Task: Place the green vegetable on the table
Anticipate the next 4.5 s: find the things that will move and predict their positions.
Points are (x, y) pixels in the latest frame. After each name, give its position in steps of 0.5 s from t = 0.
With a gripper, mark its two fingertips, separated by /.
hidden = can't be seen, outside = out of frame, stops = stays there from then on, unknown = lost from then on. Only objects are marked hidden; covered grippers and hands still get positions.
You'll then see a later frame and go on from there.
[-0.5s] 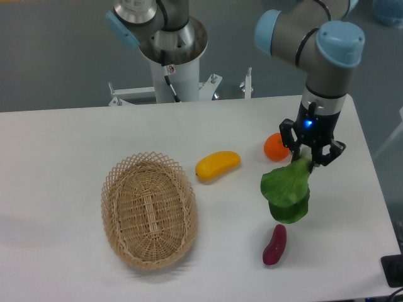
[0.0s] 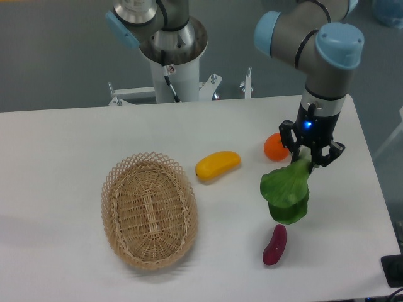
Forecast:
green leafy bok choy: (288, 190) (287, 193) (285, 196) (283, 198) stops
gripper: (311, 171)/(295, 162) (303, 172)/(287, 163) (309, 189)/(296, 179) (309, 186)/(298, 175) (305, 188)/(292, 173) (318, 192)/(294, 169) (340, 178)/(312, 155) (367, 147)/(334, 124) (379, 139)/(344, 117) (378, 140)/(343, 118)

